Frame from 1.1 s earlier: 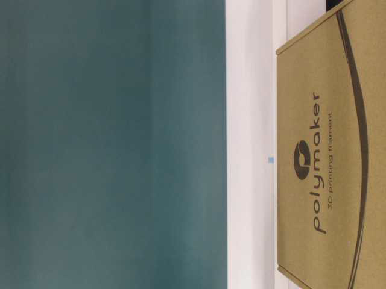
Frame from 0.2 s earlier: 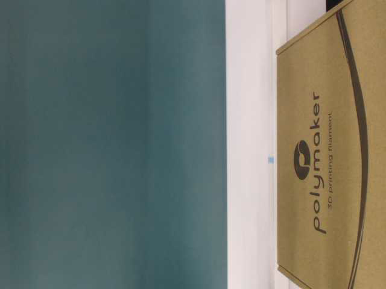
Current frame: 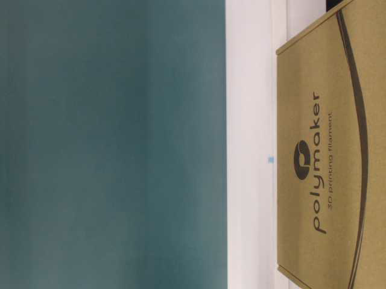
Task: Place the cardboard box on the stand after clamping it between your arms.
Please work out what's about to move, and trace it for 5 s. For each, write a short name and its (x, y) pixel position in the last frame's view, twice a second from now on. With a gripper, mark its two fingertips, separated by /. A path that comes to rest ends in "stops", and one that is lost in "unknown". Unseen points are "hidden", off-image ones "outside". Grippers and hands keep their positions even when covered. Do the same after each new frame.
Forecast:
brown Polymaker cardboard box: (369, 159) (369, 159) (369, 159) (372, 163) (374, 162) (264, 160) (185, 161) (214, 159) (218, 161) (222, 160) (225, 156)
left gripper: outside outside outside outside outside outside outside (208, 277)/(211, 288) (210, 272)/(217, 285) (211, 259)/(219, 268) (213, 252)/(222, 258)
right gripper: outside outside (356, 5)/(377, 0) (359, 19)/(380, 3) (360, 24)/(381, 6) (335, 21)/(356, 3) (190, 29)/(202, 5) (202, 37)/(214, 15) (208, 53)/(221, 34) (217, 64)/(230, 49) (223, 65)/(237, 52)

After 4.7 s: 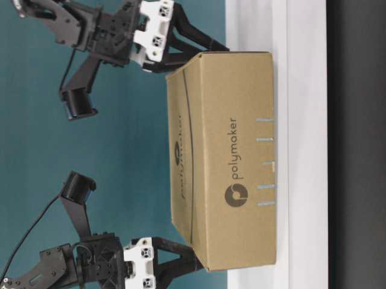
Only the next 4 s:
brown Polymaker cardboard box: (224, 160) (226, 154) (229, 150) stops
left gripper: (211, 253)/(218, 260) (214, 252)/(224, 256) (217, 251)/(229, 253) outside outside outside outside outside outside

